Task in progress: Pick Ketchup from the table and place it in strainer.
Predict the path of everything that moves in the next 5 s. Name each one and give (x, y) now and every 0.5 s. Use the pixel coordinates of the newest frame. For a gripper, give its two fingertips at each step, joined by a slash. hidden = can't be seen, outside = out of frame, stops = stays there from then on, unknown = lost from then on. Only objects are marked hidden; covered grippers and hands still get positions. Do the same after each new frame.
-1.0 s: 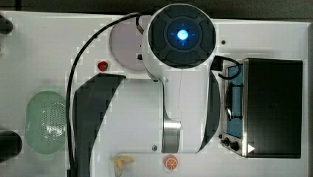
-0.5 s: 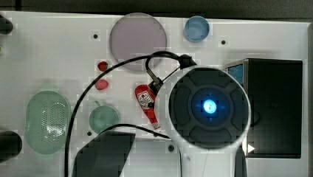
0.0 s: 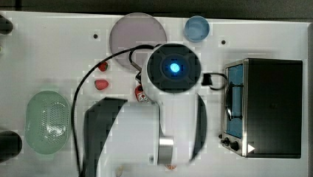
red ketchup bottle: (147, 105) (147, 105) (147, 105) (147, 105) (149, 104) (151, 104) hidden (68, 115) (44, 122) (49, 121) hidden
gripper: (172, 103)/(148, 85) (167, 104)/(144, 101) (163, 99)/(141, 101) (162, 105)/(142, 106) (157, 105)/(144, 106) (158, 98)/(142, 99) (139, 87)/(120, 87) (83, 103)/(63, 103) (46, 125)/(26, 124) (56, 124)/(32, 120) (77, 122)/(54, 115)

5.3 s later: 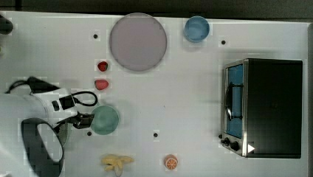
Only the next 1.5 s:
gripper: (88, 116)/(63, 103) (155, 98)/(130, 69) (211, 112)/(195, 81) (185, 117)/(167, 88)

